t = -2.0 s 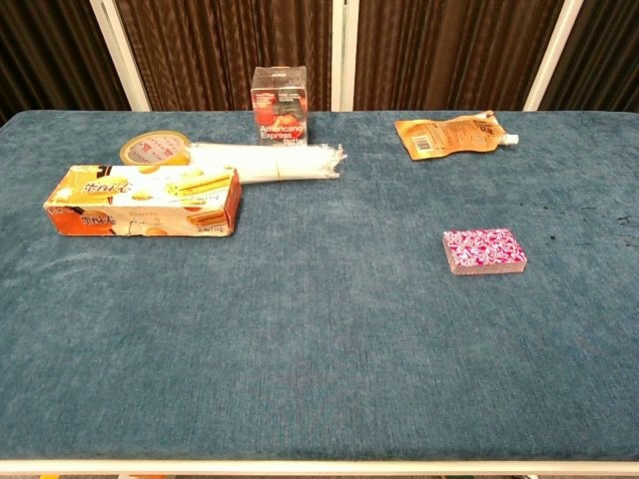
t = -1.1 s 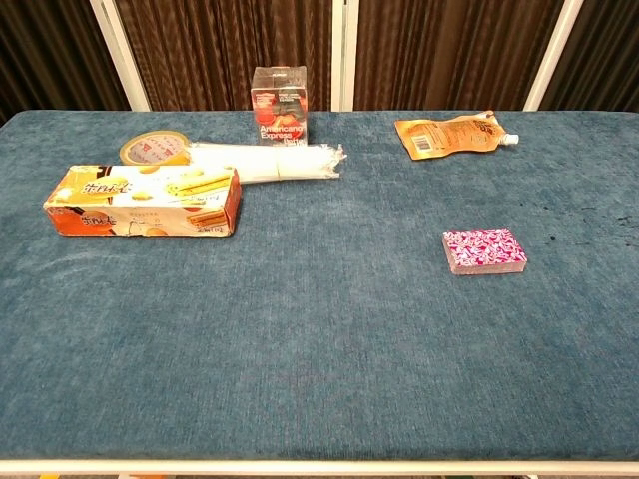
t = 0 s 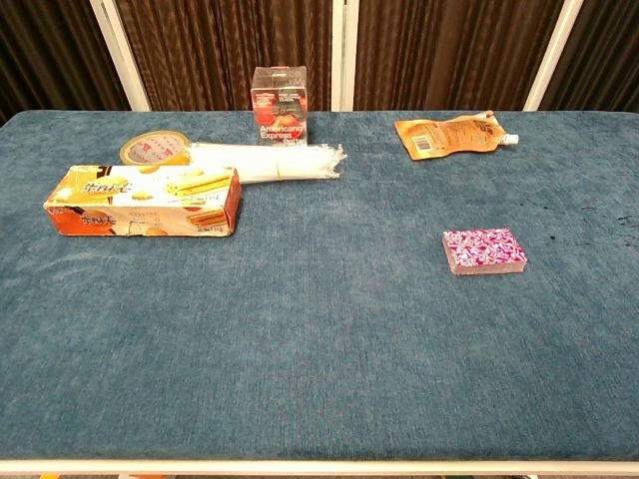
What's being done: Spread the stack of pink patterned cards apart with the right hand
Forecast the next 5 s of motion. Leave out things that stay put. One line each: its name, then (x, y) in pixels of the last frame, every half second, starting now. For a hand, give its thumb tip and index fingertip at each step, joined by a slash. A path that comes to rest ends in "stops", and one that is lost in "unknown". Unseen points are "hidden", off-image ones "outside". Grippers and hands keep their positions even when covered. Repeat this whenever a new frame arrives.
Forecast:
packet of pink patterned cards: (484, 247) (484, 247) (484, 247) (484, 247) (484, 247) (484, 247) (484, 247) (484, 247) (483, 235) (437, 214) (397, 222)
right robot hand: outside (637, 249)/(620, 184) (573, 252)/(533, 189) (520, 263)/(483, 204) (500, 269)/(466, 215) (494, 270)/(462, 221) (488, 270)/(461, 228) (488, 269)/(462, 230) (484, 255)/(459, 215) (439, 236)/(414, 195) (399, 244)/(373, 205)

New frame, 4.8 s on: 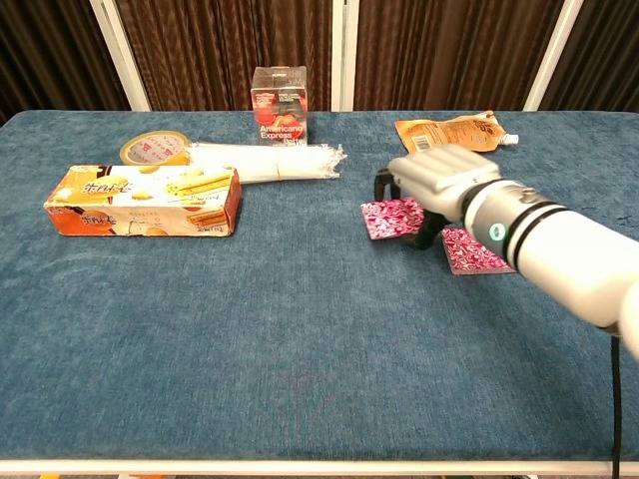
packet of pink patterned cards: (401, 218) (389, 230) (381, 237) stops
packet of pink patterned cards: (483, 250) (483, 250) (483, 250) (483, 250) (483, 250) (483, 250) (484, 251) (485, 252) (485, 247) (488, 237) (508, 207)
right robot hand: (403, 239)/(378, 200) (392, 251)/(366, 213) (392, 255)/(359, 206) (428, 250)/(380, 174) (497, 269)/(452, 202) (494, 276)/(455, 218) (490, 275)/(459, 228) (489, 275)/(462, 233) (487, 268)/(463, 227) (491, 258)/(467, 217) (509, 227)/(488, 188)

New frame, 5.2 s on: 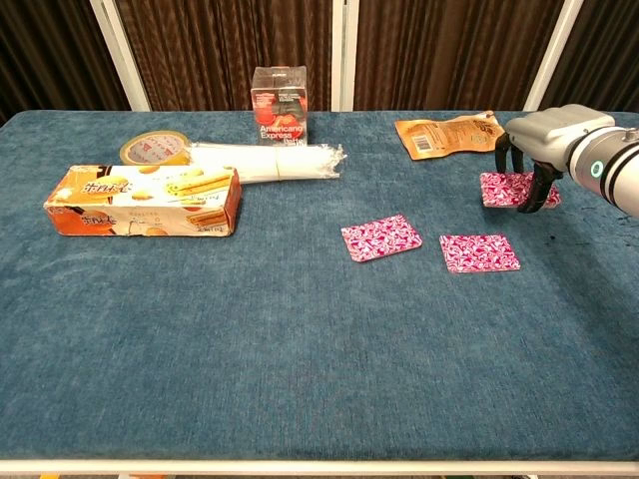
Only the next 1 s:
packet of pink patterned cards: (520, 190) (513, 206) (512, 208)
right robot hand: (520, 210)/(501, 172) (514, 223)/(495, 187) (509, 207)/(471, 128)

